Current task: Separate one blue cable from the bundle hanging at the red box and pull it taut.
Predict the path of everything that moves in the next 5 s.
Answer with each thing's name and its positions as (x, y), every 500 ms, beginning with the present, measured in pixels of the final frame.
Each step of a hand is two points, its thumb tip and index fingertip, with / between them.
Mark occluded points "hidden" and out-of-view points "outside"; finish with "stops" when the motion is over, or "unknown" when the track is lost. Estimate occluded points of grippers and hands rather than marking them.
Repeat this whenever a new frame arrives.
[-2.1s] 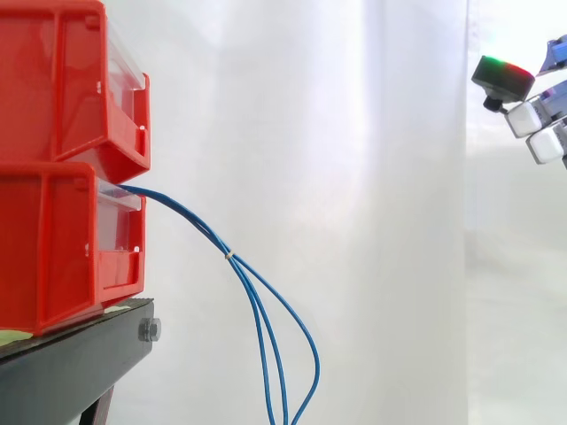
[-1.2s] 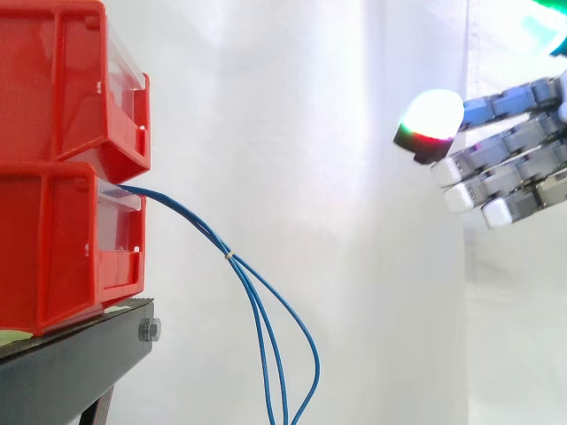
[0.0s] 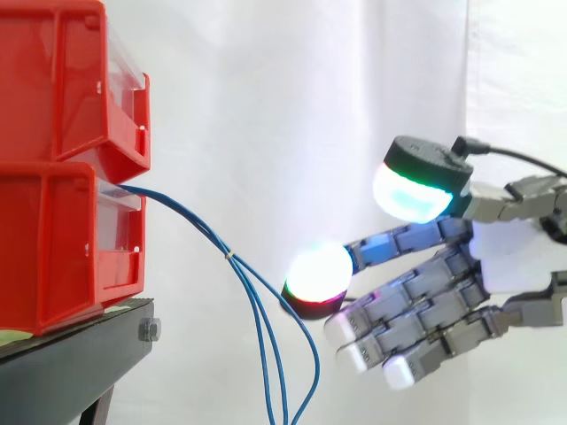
blue cable: (247, 281) (247, 281) (247, 281) (247, 281) (250, 278) (267, 265) (281, 256) (288, 250) (294, 247) (297, 249) (325, 243)
blue cable: (260, 278) (260, 278) (260, 278) (260, 278) (264, 275) (282, 260) (297, 248) (303, 245) (305, 248) (310, 249) (336, 245)
blue cable: (243, 280) (243, 280) (243, 280) (243, 280) (246, 277) (262, 265) (277, 256) (284, 251) (289, 248) (293, 249) (322, 245)
small yellow tie: (229, 255) (229, 255) (229, 255) (229, 255) (231, 252) (241, 238) (251, 227) (259, 223) (269, 225) (281, 232) (315, 238)
five-fingered robot hand: (407, 198)/(317, 271) (350, 217)/(255, 290) (326, 240)/(218, 321) (323, 234)/(217, 312) (319, 228)/(217, 299) (313, 219)/(221, 274) (310, 213)/(229, 255) (310, 210)/(237, 252) (309, 226)/(249, 252) (322, 235)/(262, 258) (353, 221)/(299, 265)

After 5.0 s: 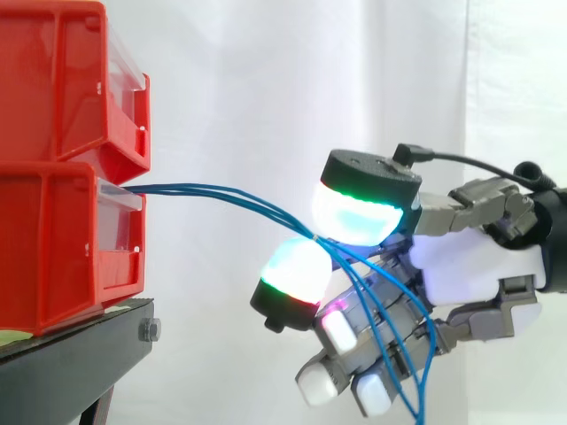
blue cable: (325, 243) (335, 223) (335, 212) (330, 212) (331, 217) (332, 223) stops
blue cable: (336, 245) (345, 222) (342, 206) (337, 207) (338, 213) (339, 219) (337, 222) (338, 223) (340, 222) (337, 222) (330, 226)
blue cable: (322, 245) (339, 229) (336, 217) (332, 215) (334, 222) (336, 229) (332, 228) (334, 229) (337, 229) (332, 228) (327, 228)
small yellow tie: (315, 238) (322, 214) (311, 197) (310, 198) (314, 205) (318, 212) (323, 218) (325, 221) (327, 223) (325, 220) hidden
five-fingered robot hand: (353, 221)/(299, 265) (346, 197)/(307, 242) (330, 176)/(296, 224) (320, 179)/(290, 218) (323, 177)/(292, 223) (326, 176)/(295, 227) (330, 195)/(298, 229) (337, 203)/(298, 229) (343, 213)/(298, 228) (332, 198)/(298, 228) (346, 224)/(296, 229)

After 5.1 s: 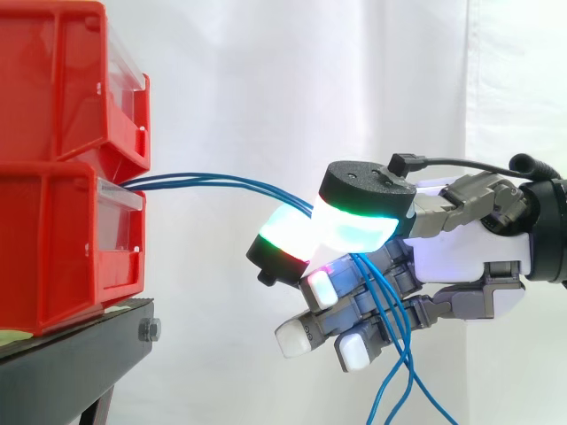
blue cable: (328, 223) (329, 224) (328, 216) (323, 206) (331, 200) (339, 203) (339, 205) (340, 207) (338, 223) (330, 245) (335, 248)
blue cable: (329, 228) (336, 226) (336, 221) (335, 221) (301, 243) (252, 274) (252, 274) (252, 274) (251, 274) (241, 277) (241, 278)
blue cable: (326, 228) (331, 229) (329, 223) (298, 232) (255, 254) (254, 257) (254, 257) (254, 257) (253, 258) (242, 266) (242, 267)
small yellow tie: hidden (324, 221) (326, 217) (328, 220) (309, 259) (281, 312) (281, 312) (281, 312) (280, 313) (272, 322) (271, 323)
five-fingered robot hand: (350, 231)/(296, 229) (340, 202)/(295, 227) (333, 194)/(298, 222) (339, 197)/(302, 217) (342, 190)/(304, 215) (335, 167)/(302, 214) (329, 173)/(303, 216) (326, 178)/(304, 219) (325, 193)/(303, 234) (319, 214)/(295, 256) (332, 220)/(310, 263)

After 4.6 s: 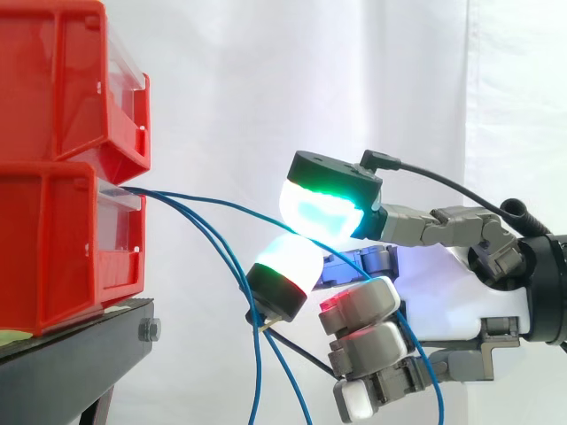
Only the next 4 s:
blue cable: (329, 250) (337, 248) (345, 246) (353, 244) (353, 254) stops
blue cable: (239, 267) (243, 267) (246, 266) stops
five-fingered robot hand: (317, 218)/(293, 260) (336, 220)/(314, 264) (355, 223)/(334, 267) (374, 225)/(354, 270) (382, 237)/(362, 282) stops

